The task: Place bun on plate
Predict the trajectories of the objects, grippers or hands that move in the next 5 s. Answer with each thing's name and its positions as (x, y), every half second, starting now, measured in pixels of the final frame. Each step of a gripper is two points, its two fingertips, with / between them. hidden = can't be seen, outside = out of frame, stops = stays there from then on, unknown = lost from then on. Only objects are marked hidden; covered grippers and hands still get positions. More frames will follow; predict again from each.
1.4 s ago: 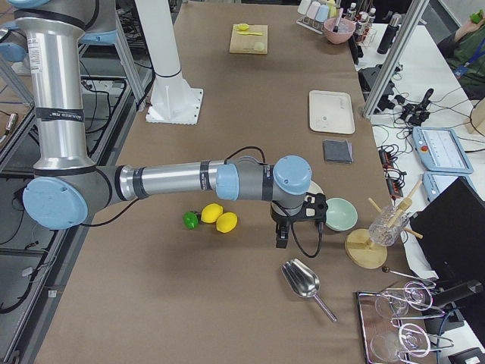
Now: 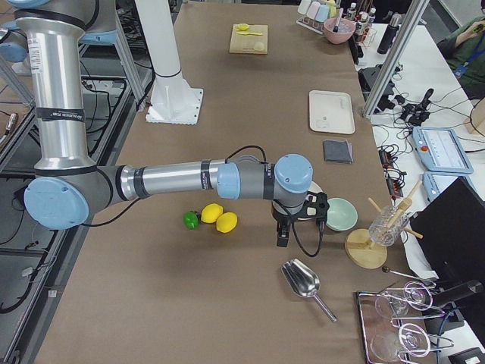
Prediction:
round cream plate: (299, 199) (299, 199) (299, 199) (299, 199) (299, 199) (299, 199) (299, 199) (299, 199) (297, 198) (294, 196) (295, 186)
robot's right gripper: (283, 214)/(281, 241) (284, 214)/(282, 241) (284, 214)/(282, 241) (284, 213)/(282, 240) (284, 213)/(281, 240) (287, 205)/(286, 231) (295, 202)/(295, 225) (295, 203)/(294, 224) (290, 205)/(288, 224) (288, 213)/(287, 224) (291, 212)/(291, 214)

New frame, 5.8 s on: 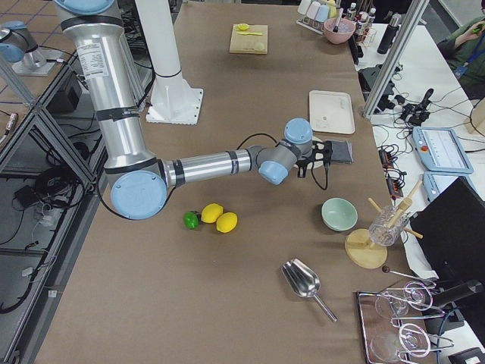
round cream plate: (303, 150) (288, 122) (274, 97) (269, 99) (264, 102) stops
robot's left gripper: outside outside outside/(286, 1) (285, 15)/(285, 20) (277, 33)/(278, 39) (268, 36)/(268, 42) (260, 39)/(259, 46) (258, 40)/(257, 47) stops
robot's right gripper: (305, 167)/(304, 168) (290, 122)/(290, 123) (272, 112)/(272, 113) (265, 114)/(265, 115) (264, 115)/(264, 116) (264, 111)/(263, 117) (267, 101)/(265, 118) (273, 99)/(270, 116) (276, 97)/(272, 114) (281, 112)/(278, 130) (284, 145)/(285, 165)

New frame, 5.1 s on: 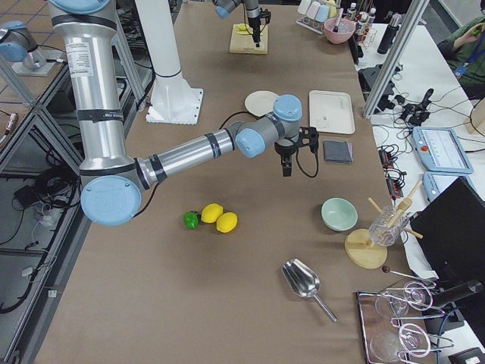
pale bun: (259, 46) (259, 46) (262, 47) (267, 47) (276, 53) (273, 68) (268, 83) (262, 99) stops
robot's left gripper: (260, 44)/(258, 48) (260, 45)/(259, 48) (261, 45)/(260, 46) (267, 46)/(267, 47) (277, 51)/(277, 52) (266, 73)/(266, 75) (262, 93)/(262, 95) (262, 100)/(262, 102) (262, 96)/(261, 103) (276, 78)/(276, 88) (295, 57)/(296, 66)
robot's right gripper: (284, 152)/(286, 172) (282, 186)/(287, 209) (278, 215)/(283, 242) (271, 241)/(275, 271) (261, 250)/(264, 282) (258, 253)/(260, 285) (256, 254)/(257, 285) (256, 253)/(257, 284) (258, 250)/(259, 282) (263, 243)/(264, 274) (269, 234)/(270, 262)

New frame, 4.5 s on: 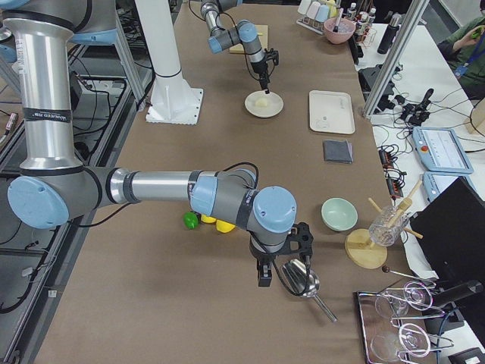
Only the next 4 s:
robot's left gripper: (278, 77)/(278, 86) (296, 55)/(297, 64) (305, 21)/(306, 31) outside outside outside stops
robot's right gripper: (263, 242)/(264, 273) (269, 233)/(271, 262) (270, 231)/(272, 259) (270, 230)/(272, 257) stops

